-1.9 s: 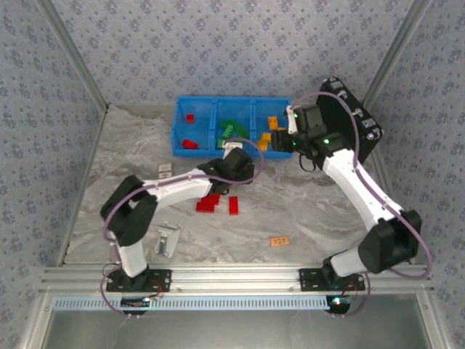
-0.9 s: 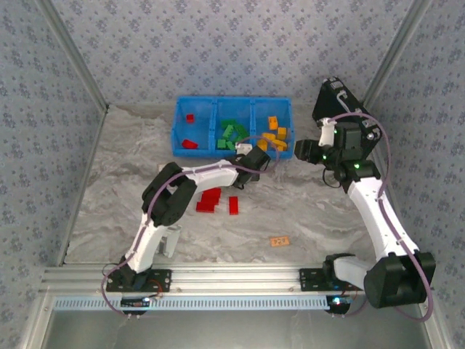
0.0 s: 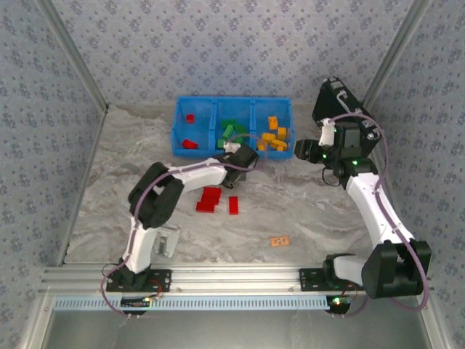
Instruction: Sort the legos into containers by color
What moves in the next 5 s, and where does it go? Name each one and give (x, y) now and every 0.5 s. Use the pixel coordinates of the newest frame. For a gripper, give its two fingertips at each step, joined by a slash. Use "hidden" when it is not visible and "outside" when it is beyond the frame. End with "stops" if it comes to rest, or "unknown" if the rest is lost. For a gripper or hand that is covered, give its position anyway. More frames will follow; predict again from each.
robot's left gripper: (226, 170)/(235, 170) (193, 128)/(202, 127) (194, 126)/(202, 124) (190, 139)/(202, 136) (194, 153)/(205, 150) (189, 137)/(203, 134) (163, 133)/(181, 131) (154, 175)/(173, 173) (157, 181)/(175, 179) (160, 186)/(178, 183) (179, 195)/(199, 197)
robot's right gripper: (296, 146)/(309, 148) (256, 170)/(268, 167) (227, 194)/(240, 189) (222, 193)/(235, 189) (226, 196)/(239, 191) (226, 209)/(240, 204) (232, 208)/(238, 206) (215, 177)/(222, 175) (201, 150)/(207, 147) (189, 143)/(198, 139) (188, 142)/(203, 136)

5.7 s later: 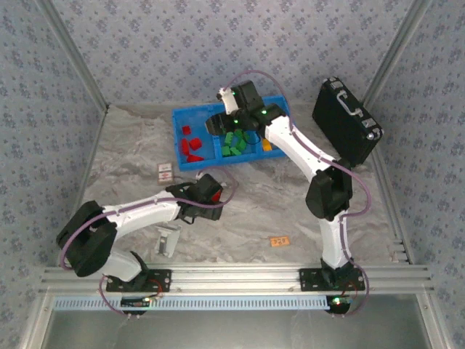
robot's left gripper: (193, 203)/(215, 209) (194, 205)/(218, 210) (194, 206)/(214, 209) (194, 207)/(210, 209) (183, 167)/(200, 168) (192, 149)/(208, 150) (188, 136)/(210, 137) (145, 113)/(174, 112) (123, 144)/(156, 145) (125, 153)/(158, 156) (124, 153)/(157, 156)
robot's right gripper: (210, 126)/(227, 120) (224, 129)/(241, 124) (227, 127)/(244, 122) (229, 131)/(246, 126) (235, 148)/(252, 143) (226, 180)/(244, 173) (211, 207)/(230, 198) (193, 188)/(217, 184) (197, 187)/(222, 188) (202, 187)/(225, 189) (208, 189)/(222, 190)

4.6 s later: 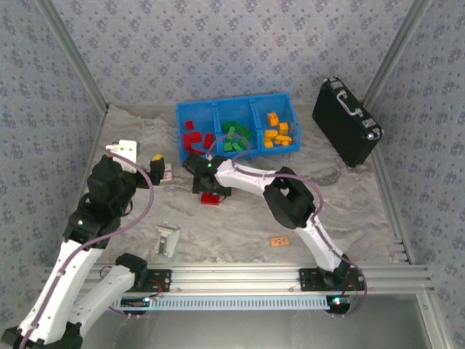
long red lego brick: (211, 192) (211, 192) hidden hidden (201, 144) (202, 144) (202, 144) (202, 144) (202, 144) (202, 144) hidden
robot's left gripper: (124, 153)/(157, 156) (123, 154)/(156, 156) (124, 160)/(156, 162) (126, 160)/(158, 162) (137, 172)/(166, 170) (168, 195)/(195, 196) (190, 198)/(216, 201) (195, 202)/(220, 204) (200, 203)/(222, 204) (203, 200)/(217, 201) (207, 177)/(222, 178)
robot's right gripper: (203, 188)/(224, 190) (208, 189)/(223, 190) (208, 182)/(223, 182) (193, 138)/(207, 139) (194, 136)/(211, 137) (193, 122)/(214, 120) (219, 114)/(242, 111) (239, 117)/(263, 114) (245, 115)/(269, 113) (248, 116)/(273, 114) (267, 134)/(292, 134)

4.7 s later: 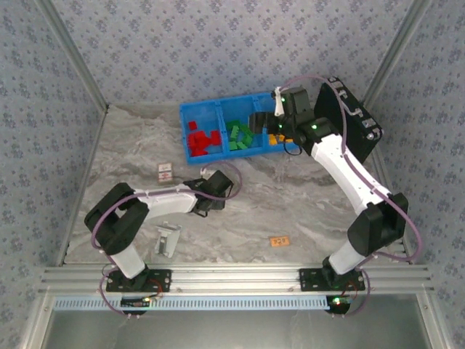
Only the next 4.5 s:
robot's left gripper: (204, 198)/(218, 199) (204, 152)/(220, 152) (204, 134)/(218, 134) (198, 131)/(218, 128) (172, 136)/(198, 134) (117, 172)/(143, 165) (128, 176)/(152, 172) (132, 169)/(156, 166) stops
robot's right gripper: (254, 120)/(279, 120) (274, 163)/(298, 163) (286, 180)/(310, 182) (285, 183)/(309, 185) (292, 170)/(317, 172) (306, 160)/(332, 164) (324, 171)/(352, 179) (316, 174)/(343, 178) (312, 166)/(337, 167) (309, 164)/(334, 165)

